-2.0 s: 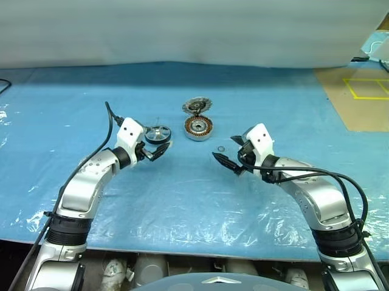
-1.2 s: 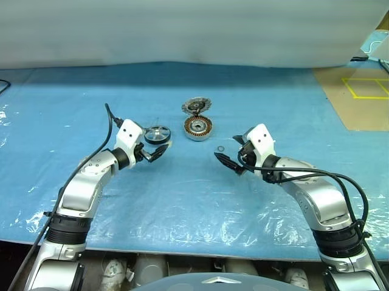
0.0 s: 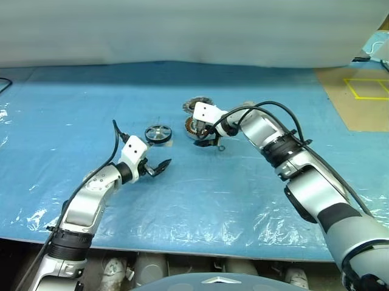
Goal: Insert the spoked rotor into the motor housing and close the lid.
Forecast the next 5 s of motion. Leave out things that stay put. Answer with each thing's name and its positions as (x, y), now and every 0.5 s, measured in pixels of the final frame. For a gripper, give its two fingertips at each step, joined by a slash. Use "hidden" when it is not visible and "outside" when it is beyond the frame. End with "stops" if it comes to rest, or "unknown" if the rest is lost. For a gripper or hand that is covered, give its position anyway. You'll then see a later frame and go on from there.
motor housing with copper coils: (198, 128) (198, 128) (193, 133) (192, 159) (198, 165) (199, 166) stops
round silver motor lid: (197, 105) (197, 105) (190, 112) (194, 135) (202, 138) (202, 140) (202, 143) (202, 145) stops
left gripper: (171, 159)/(153, 144) (173, 156)/(154, 142) (174, 156)/(155, 142) (165, 160)/(145, 147) (165, 156)/(146, 142) (166, 155)/(148, 140) (167, 154)/(149, 139) (167, 152)/(150, 136) (167, 151)/(150, 134) (166, 149)/(150, 132) (164, 148)/(147, 132)
right gripper: (194, 143)/(199, 122) (193, 147)/(198, 125) (190, 144)/(195, 127) (187, 172)/(193, 153) (188, 174)/(196, 156) (200, 181)/(211, 162) (212, 187)/(226, 168) (224, 178)/(241, 160) (215, 156)/(233, 145) (214, 151)/(223, 145) (225, 150)/(229, 145)

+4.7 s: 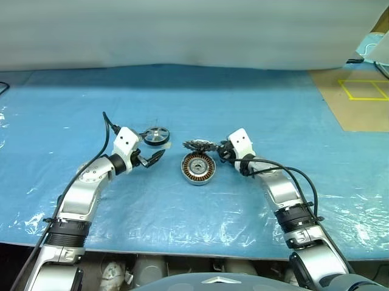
small metal washer: (218, 149) (234, 147) (227, 152) (200, 162) (196, 165) (194, 167) (196, 167) (198, 167) stops
left gripper: (165, 149)/(150, 132) (163, 147)/(146, 131) (164, 149)/(147, 135) (171, 161)/(154, 144) (178, 174)/(164, 154) (184, 182)/(171, 159) (185, 180)/(172, 158) (185, 179)/(173, 157) (185, 178)/(172, 156) (185, 176)/(172, 154) (184, 175)/(170, 153)
right gripper: (216, 150)/(219, 147) (231, 149)/(235, 144) (225, 155)/(229, 149) (199, 165)/(202, 159) (194, 167)/(198, 160) (191, 168)/(196, 162) (192, 163)/(199, 156) (195, 154)/(201, 150) (195, 162)/(200, 158) (196, 168)/(199, 163) (197, 167)/(200, 162)

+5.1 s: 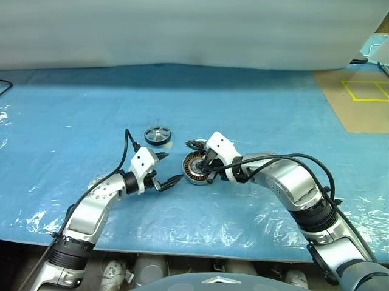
spoked rotor: (157, 135) (157, 135) (157, 135) (157, 135) (160, 135) (161, 135) (161, 135) (161, 135) (159, 137) (156, 138) (139, 141)
left gripper: (184, 175)/(169, 154) (183, 174)/(168, 153) (182, 172)/(167, 152) (164, 161)/(149, 143) (146, 141)/(133, 124) (148, 131)/(138, 117) (158, 132)/(151, 120) (164, 136)/(159, 124) (161, 144)/(159, 130) (158, 142)/(155, 132) (139, 143)/(140, 135)
right gripper: (197, 167)/(200, 162) (196, 166)/(199, 161) (196, 165)/(199, 160) (205, 166)/(208, 162) (214, 177)/(217, 173) (220, 178)/(222, 175) (227, 177)/(230, 174) (232, 175)/(235, 172) (234, 175)/(236, 172) (231, 176)/(233, 173) (229, 173)/(232, 170)

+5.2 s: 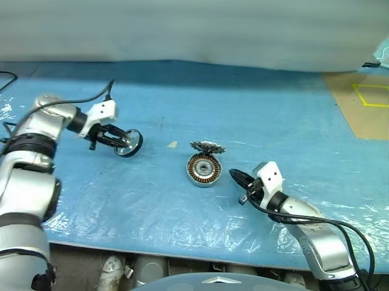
round silver motor lid: (206, 145) (206, 145) (206, 145) (206, 145) (206, 144) (206, 145) (208, 144) (207, 145) (207, 147) (205, 145) (201, 151)
spoked rotor: (128, 143) (190, 163) (197, 163) (201, 163) (202, 162) (199, 162) (200, 162) (201, 166) stops
left gripper: (128, 145)/(130, 137) (188, 165)/(191, 158) (196, 166)/(200, 160) (201, 166)/(205, 161) (201, 164)/(205, 159) (197, 163)/(202, 158) (197, 165)/(203, 157) (195, 175)/(204, 155) (200, 165)/(204, 157) (194, 168)/(193, 165) (193, 167)/(191, 163)
right gripper: (229, 172)/(232, 169) (233, 173)/(235, 170) (232, 171)/(235, 168) (231, 170)/(233, 168) (228, 177)/(230, 174) (224, 177)/(227, 174) (222, 180)/(225, 178) (222, 182)/(225, 179) (227, 179)/(229, 177) (251, 165)/(253, 162) (240, 154)/(243, 151)

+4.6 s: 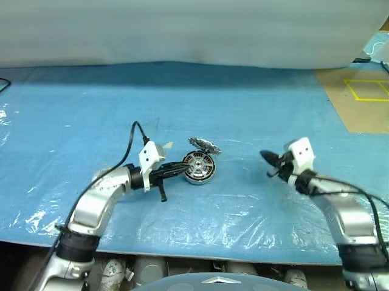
motor housing with copper coils: (201, 169) (198, 169) (196, 170) (192, 174) (191, 174) (191, 174) (191, 174) (191, 174) (191, 174) (191, 174) (193, 171)
round silver motor lid: (205, 145) (200, 153) (195, 160) (190, 167) (191, 167) (190, 169) (191, 169) (191, 169) (191, 169) (190, 170) (193, 167)
spoked rotor: (201, 166) (198, 167) (196, 168) (192, 171) (191, 172) hidden hidden hidden hidden hidden hidden
left gripper: (191, 167)/(190, 164) (193, 166)/(192, 163) (196, 166)/(194, 163) (191, 161)/(190, 158) (172, 149)/(170, 147) (166, 165)/(164, 163) (165, 174)/(162, 172) stops
right gripper: (260, 153)/(262, 150) (236, 154)/(238, 151) (212, 155)/(214, 152) (196, 151)/(198, 148) (198, 135)/(200, 132) (185, 155)/(187, 151) (185, 158)/(187, 154) (185, 160)/(190, 152) (183, 167)/(192, 153) (182, 173)/(194, 153) (182, 173)/(192, 155)

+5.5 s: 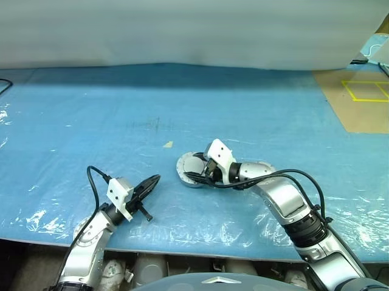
left gripper: (160, 176)/(158, 174) (159, 181)/(157, 179) (161, 173)/(159, 170) (163, 162)/(161, 159) (174, 157)/(172, 154) (182, 160)/(181, 157) (186, 161)/(184, 159) (188, 163)/(187, 161) stops
right gripper: (184, 173)/(193, 155) (185, 174)/(193, 155) (185, 173)/(193, 155) (186, 172)/(194, 154) (185, 171)/(193, 153) (184, 170)/(193, 152) (197, 166)/(204, 154) (219, 161)/(222, 159) (207, 163)/(210, 161) (213, 173)/(216, 172) (212, 171)/(215, 169)

